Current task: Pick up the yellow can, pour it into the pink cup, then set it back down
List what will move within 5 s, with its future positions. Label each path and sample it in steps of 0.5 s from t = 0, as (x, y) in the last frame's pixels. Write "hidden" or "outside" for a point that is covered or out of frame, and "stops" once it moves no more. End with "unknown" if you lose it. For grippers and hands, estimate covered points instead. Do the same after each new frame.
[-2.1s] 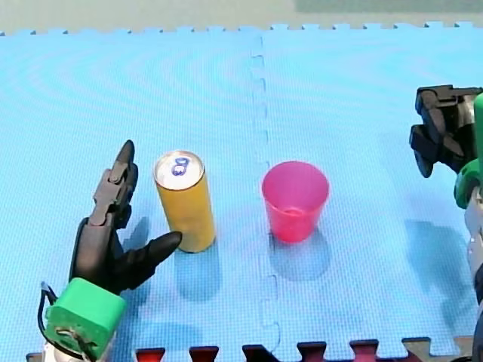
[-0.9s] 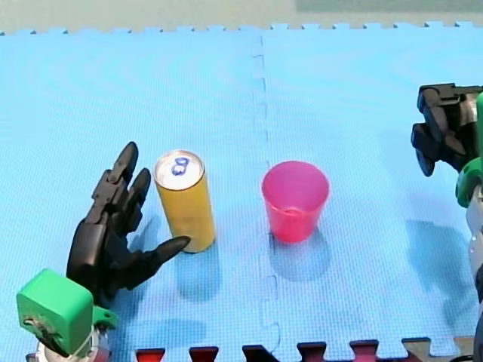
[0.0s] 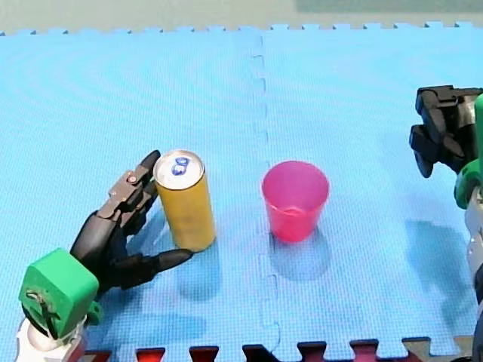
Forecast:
yellow can: (186, 205) (186, 205) (192, 201) (202, 204) (207, 203) (198, 188) (185, 127) (178, 78) (182, 51) (186, 42) (193, 55)
robot's left hand: (174, 210) (181, 200) (203, 187) (227, 187) (229, 200) (216, 188) (201, 101) (200, 71) (202, 47) (203, 46) (211, 56)
robot's right hand: (415, 144) (414, 145) (415, 144) (416, 141) (416, 142) (416, 143) (411, 145) (408, 148) (405, 148) (401, 148) (399, 149)

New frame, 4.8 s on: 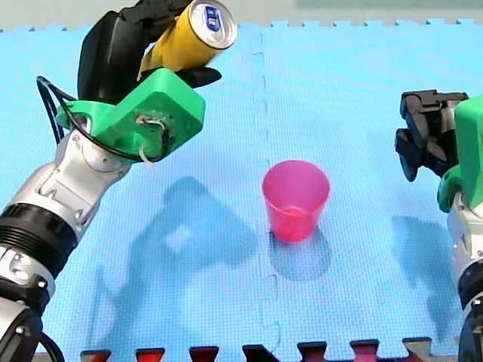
yellow can: (184, 47) (211, 71) (222, 85) (232, 114) (232, 119) (229, 111) (235, 91) (244, 97) (244, 100) (231, 102) (198, 112)
robot's left hand: (204, 50) (230, 71) (243, 85) (251, 120) (248, 121) (236, 120) (238, 99) (245, 103) (244, 105) (234, 105) (219, 103)

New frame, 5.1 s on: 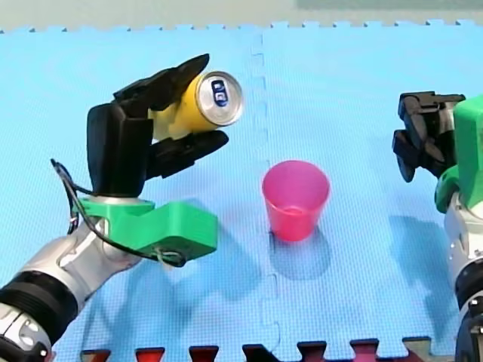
yellow can: (193, 113) (198, 135) (179, 146) (173, 162) (175, 172) (181, 196) (179, 199) (175, 205) (173, 206) (177, 205) (178, 206)
robot's left hand: (210, 105) (217, 132) (199, 133) (194, 151) (198, 160) (197, 185) (198, 190) (198, 200) (194, 202) (188, 205) (174, 206)
robot's right hand: (397, 149) (397, 149) (401, 149) (403, 151) (403, 151) (404, 151) (405, 150) (409, 150) stops

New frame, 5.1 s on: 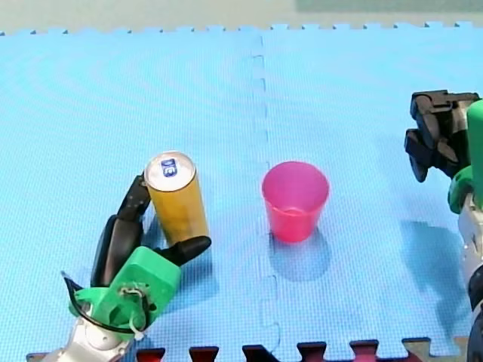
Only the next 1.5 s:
robot's left hand: (174, 206) (163, 205) (144, 202) (149, 205)

